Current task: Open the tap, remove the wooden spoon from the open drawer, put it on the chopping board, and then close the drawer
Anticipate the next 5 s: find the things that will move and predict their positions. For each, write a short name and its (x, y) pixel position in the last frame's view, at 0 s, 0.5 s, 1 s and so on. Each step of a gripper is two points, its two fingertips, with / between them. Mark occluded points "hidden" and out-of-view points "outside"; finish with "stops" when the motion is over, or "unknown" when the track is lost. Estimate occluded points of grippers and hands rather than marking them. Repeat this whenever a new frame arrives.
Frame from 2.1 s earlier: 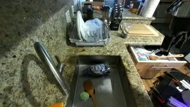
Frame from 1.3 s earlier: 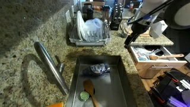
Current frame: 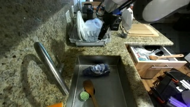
gripper: (103, 30)/(99, 38) (87, 39)/(84, 47) (72, 41)/(71, 50) (63, 48)/(62, 58) (62, 51)/(60, 61) (63, 55)/(60, 63) (66, 54)/(64, 62) (61, 50)/(58, 59) (61, 53)/(58, 62) (62, 52)/(59, 61) (59, 51)/(57, 61)

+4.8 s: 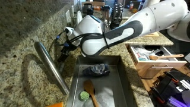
gripper: (61, 52)/(59, 61) (57, 47)/(54, 56) (58, 51)/(54, 60) (59, 52)/(55, 60) (68, 53)/(62, 61) (67, 51)/(61, 59) (58, 49)/(48, 55) (67, 73)/(56, 82) (77, 81)/(65, 88) (79, 81)/(67, 89) (100, 71)/(91, 76)

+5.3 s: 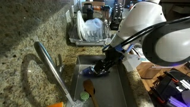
gripper: (105, 70)/(95, 75) (123, 76)/(109, 79) (123, 72)/(110, 73) (144, 66)/(131, 64) (149, 62)/(135, 57) (168, 57)/(152, 50) (169, 55)/(154, 47) (187, 45)/(173, 36) outside/(178, 36) outside outside

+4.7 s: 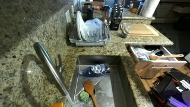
gripper: outside outside/(189, 44) (181, 53)/(179, 47) (181, 53)/(181, 48) (184, 55)/(187, 51) outside outside outside (185, 57)/(186, 53) (179, 52)/(179, 47) (176, 54)/(175, 49)

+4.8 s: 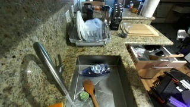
gripper: (177, 54)/(177, 48) (170, 54)/(168, 47) (171, 56)/(168, 50) (175, 64)/(170, 58) (179, 62)/(176, 55) (178, 59)/(175, 52) (179, 56)/(175, 49) (176, 56)/(173, 49) (174, 57)/(171, 50) (173, 58)/(170, 52) (173, 58)/(169, 53)

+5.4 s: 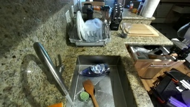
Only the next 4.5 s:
gripper: (175, 61)/(169, 55) (176, 60)/(171, 54) (180, 59)/(175, 53) (181, 56)/(175, 49) (173, 53)/(170, 47) (168, 50)/(166, 43) (167, 55)/(162, 49) (169, 56)/(165, 49) (169, 56)/(165, 50) (169, 60)/(165, 54)

